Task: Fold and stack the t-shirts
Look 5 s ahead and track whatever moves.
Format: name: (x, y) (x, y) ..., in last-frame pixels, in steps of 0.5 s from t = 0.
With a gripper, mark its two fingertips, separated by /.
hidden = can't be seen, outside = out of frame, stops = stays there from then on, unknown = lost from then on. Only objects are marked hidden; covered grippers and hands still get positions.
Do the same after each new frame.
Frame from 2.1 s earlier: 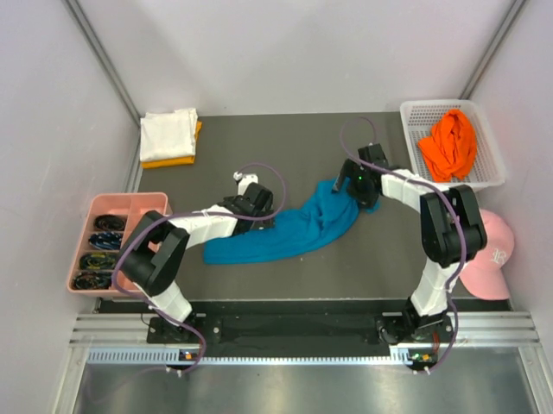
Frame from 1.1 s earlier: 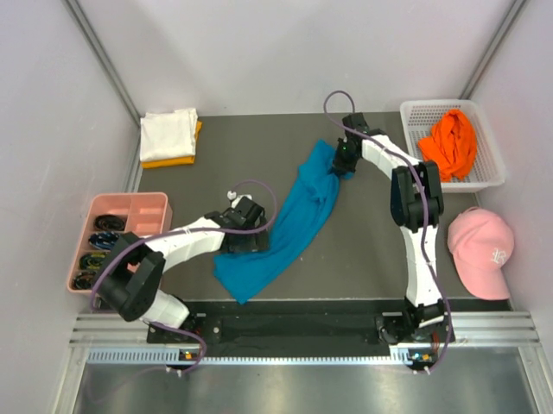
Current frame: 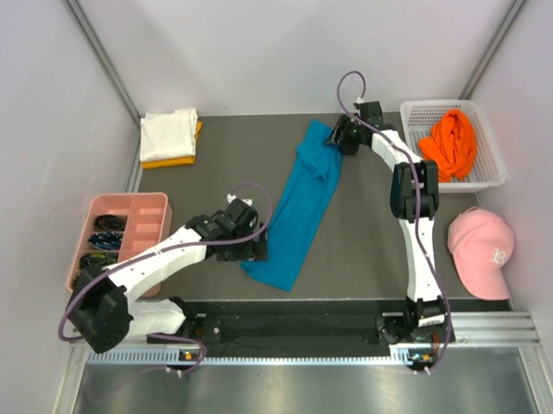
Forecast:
robot's left gripper: (237, 259)/(266, 259) (240, 242)/(270, 244) stops
robot's right gripper: (324, 145)/(335, 151) (339, 159)/(352, 165) (349, 148)/(359, 157) (344, 143)/(349, 150) (347, 149)/(347, 149) (353, 139)/(356, 143) (355, 140)/(361, 147) (359, 136)/(366, 142) (354, 134)/(362, 139) (359, 158)/(369, 163) (374, 157)/(384, 162)

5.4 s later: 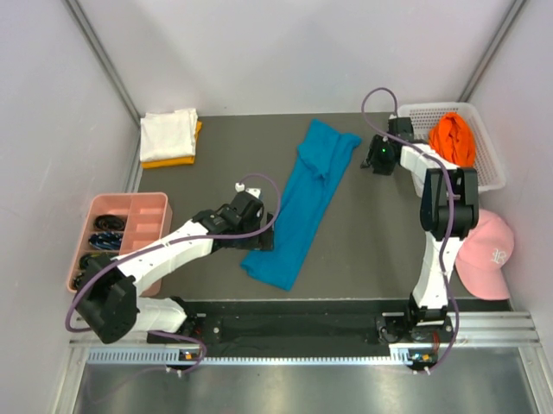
robot's left gripper: (244, 244)/(272, 246) (247, 244)/(275, 247) (247, 245)/(275, 247) (247, 245)/(275, 248) (247, 246)/(275, 249) (248, 247)/(276, 250) (249, 246)/(276, 249) (247, 243)/(275, 246) (236, 254)/(264, 257) (241, 246)/(269, 248) (243, 241)/(271, 244)
robot's right gripper: (361, 167)/(372, 171) (351, 164)/(361, 167) (337, 141)/(346, 144) (330, 147)/(339, 150) (328, 147)/(337, 150) (345, 149)/(355, 152) (352, 163)/(363, 166) (334, 193)/(345, 195) (335, 201)/(346, 204) (321, 238)/(333, 241) (312, 261)/(323, 266)

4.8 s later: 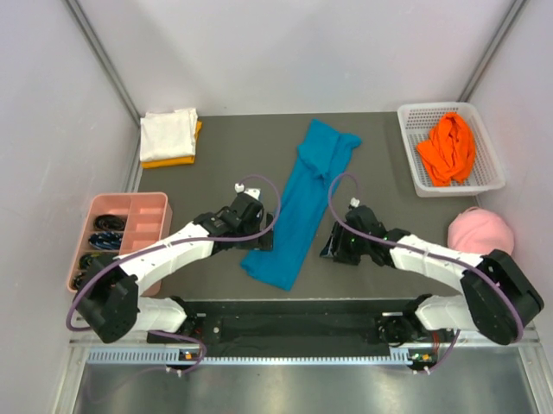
blue t-shirt: (302, 205) (302, 205) (302, 205) (305, 206) (317, 211) stops
robot's left gripper: (243, 242)/(271, 245) (244, 240)/(272, 242) (243, 235)/(271, 237) (242, 236)/(271, 238) (247, 238)/(275, 240) (263, 213)/(291, 215) (278, 145)/(298, 141) (293, 143)/(310, 139) (295, 143)/(305, 140) (301, 145)/(305, 143) (304, 147)/(304, 147)
robot's right gripper: (321, 254)/(333, 258) (296, 263)/(306, 268) (288, 266)/(293, 268) (299, 270)/(299, 270) (332, 274)/(332, 274) (346, 277)/(359, 285) (353, 266)/(367, 273) (357, 265)/(371, 272) stops

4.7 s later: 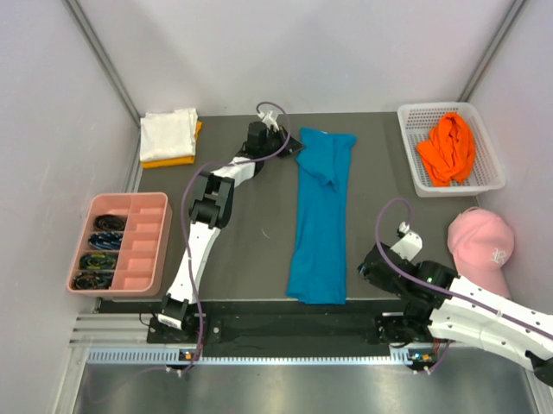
robot's left gripper: (304, 147)/(304, 147) (302, 147)/(302, 147) (293, 146)/(293, 146) (281, 140)/(293, 135) (271, 149)/(286, 141) (270, 175)/(288, 168) (268, 186)/(285, 180) (269, 188)/(286, 183) stops
robot's right gripper: (361, 267)/(374, 274) (361, 266)/(374, 273) (360, 267)/(374, 274) (356, 254)/(371, 259) (350, 183)/(365, 188) (323, 147)/(338, 148) (316, 150)/(329, 147) (313, 146)/(325, 141) (309, 148)/(321, 143) (308, 156)/(320, 151) (313, 155)/(314, 154)

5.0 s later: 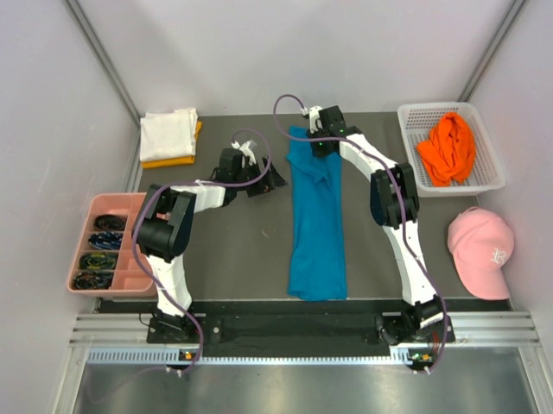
robot's right gripper: (314, 154)/(314, 154) (315, 154)/(315, 154) (318, 152)/(318, 152) (320, 151)/(320, 151) (322, 150)/(322, 150) (325, 145)/(325, 145) (326, 145)/(327, 145) (325, 145)/(330, 143) stops

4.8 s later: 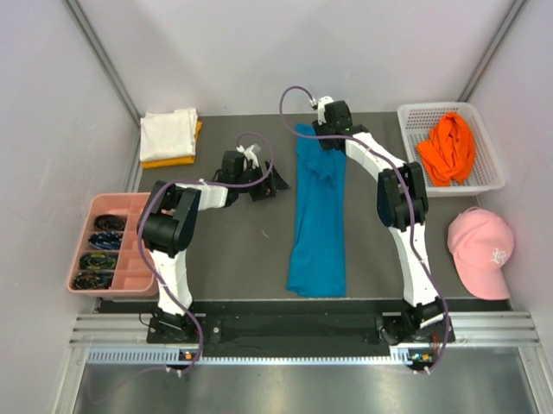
robot's left gripper: (276, 194)/(291, 188) (276, 194)/(291, 188) (276, 194)/(291, 188) (276, 194)/(291, 188) (276, 194)/(291, 188) (276, 194)/(291, 188) (276, 194)/(291, 188) (276, 194)/(291, 188) (276, 194)/(291, 188) (276, 194)/(291, 188) (310, 185)/(324, 182)
robot's right gripper: (322, 144)/(328, 141) (322, 144)/(327, 141) (322, 145)/(327, 143) (324, 147)/(324, 147) (325, 150)/(325, 150) (329, 148)/(329, 148) (335, 144)/(335, 144) (339, 143)/(339, 143) (341, 142)/(342, 142) (341, 144)/(355, 141) (354, 135)/(372, 137)

